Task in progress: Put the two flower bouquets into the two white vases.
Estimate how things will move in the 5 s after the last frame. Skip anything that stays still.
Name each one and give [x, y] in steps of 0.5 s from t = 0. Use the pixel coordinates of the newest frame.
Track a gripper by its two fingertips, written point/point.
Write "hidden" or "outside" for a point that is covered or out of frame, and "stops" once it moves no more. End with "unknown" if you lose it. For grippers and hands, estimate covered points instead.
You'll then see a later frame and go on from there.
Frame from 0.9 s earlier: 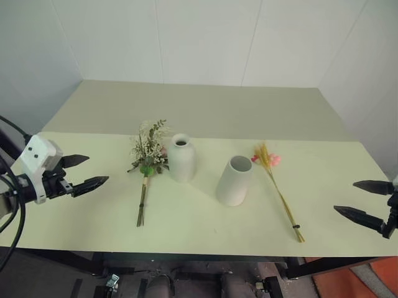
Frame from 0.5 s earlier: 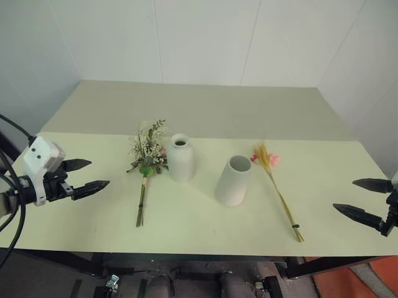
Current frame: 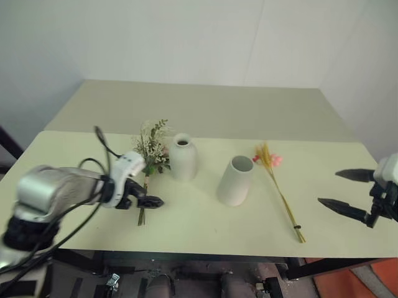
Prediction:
pink rose bouquet with greenery: [149, 164] [142, 161] [142, 161] [144, 157] [135, 131] [93, 36] [167, 51] [181, 64] [179, 83] [178, 99] [176, 99]
left gripper: [147, 191]/[164, 203] [154, 181]/[169, 190] [145, 171]/[158, 178] [142, 170]/[150, 174] [136, 150]/[140, 152] [117, 45]/[121, 45] [182, 76]/[185, 78] [190, 93]/[193, 95] [189, 106]/[197, 114] [182, 119]/[198, 135] [159, 118]/[166, 140]
right gripper: [335, 174]/[317, 199] [325, 163]/[308, 191] [323, 160]/[307, 189] [321, 160]/[306, 189] [322, 159]/[307, 188] [325, 158]/[308, 186] [329, 152]/[310, 184] [329, 153]/[310, 184] [328, 154]/[309, 184] [327, 156]/[307, 186] [325, 159]/[306, 185]

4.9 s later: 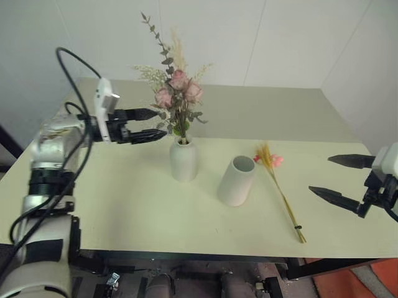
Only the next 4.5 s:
yellow wheat bouquet with pink flowers: [278, 186] [275, 184] [275, 184] [280, 181] [318, 113] [320, 65] [299, 64] [266, 104] [243, 127] [240, 125]
left gripper: [159, 113]/[168, 133] [157, 139]/[158, 168] [158, 160]/[155, 193] [156, 169]/[153, 202] [154, 167]/[153, 200] [155, 167]/[155, 198] [155, 169]/[156, 199] [154, 168]/[155, 198] [151, 166]/[152, 196] [142, 164]/[143, 195]
right gripper: [327, 159]/[308, 187] [317, 158]/[298, 180] [296, 170]/[278, 184] [284, 179]/[275, 185] [308, 127]/[304, 129] [303, 85]/[300, 85] [280, 85]/[276, 86] [263, 113]/[251, 117] [281, 150]/[265, 168] [323, 169]/[308, 197]

